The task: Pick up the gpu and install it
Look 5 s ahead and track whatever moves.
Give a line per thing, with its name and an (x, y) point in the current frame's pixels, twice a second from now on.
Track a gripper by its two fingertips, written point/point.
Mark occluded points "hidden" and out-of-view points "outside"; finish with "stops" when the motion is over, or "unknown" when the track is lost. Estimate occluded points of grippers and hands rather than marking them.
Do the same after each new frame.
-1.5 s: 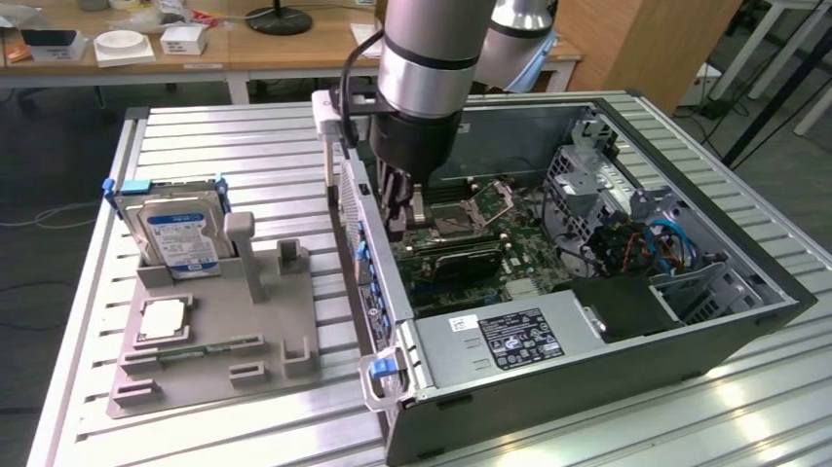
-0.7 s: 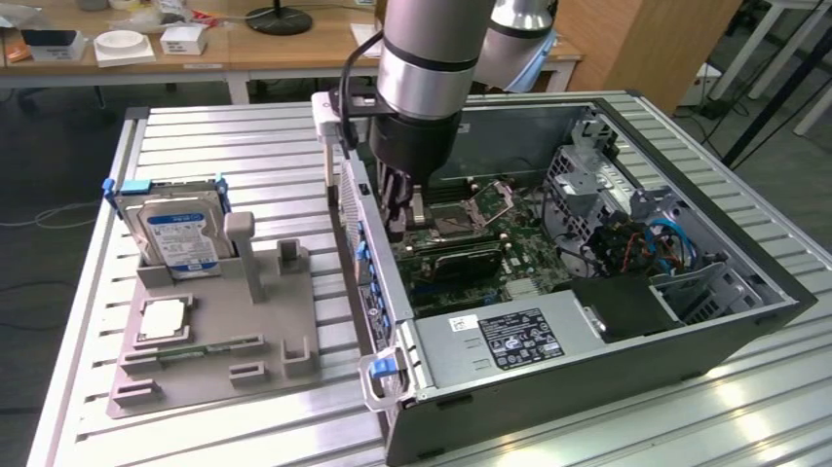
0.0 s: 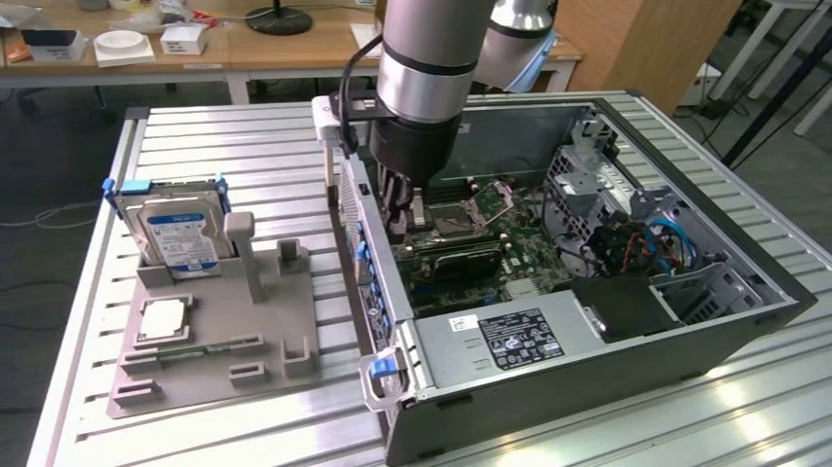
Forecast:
gripper: (392, 241)/(392, 242) (393, 242)/(393, 242) (404, 241)/(404, 241) (413, 241)/(413, 241) (416, 242)/(416, 243) (420, 244)/(420, 244) (424, 245)/(424, 246) (429, 246)/(429, 247) (435, 247)/(435, 247) (442, 247)/(442, 248) (445, 247)/(445, 247)

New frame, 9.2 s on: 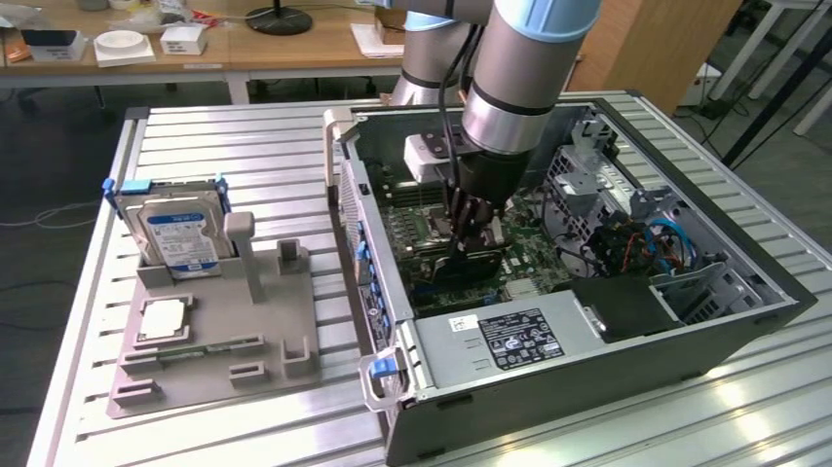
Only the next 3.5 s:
gripper: (455, 256)/(455, 256) (455, 255)/(455, 256) (456, 252)/(456, 252) (457, 248)/(457, 249) (458, 245)/(458, 245) (459, 241)/(459, 241) (460, 237)/(460, 237) (461, 233)/(461, 234)

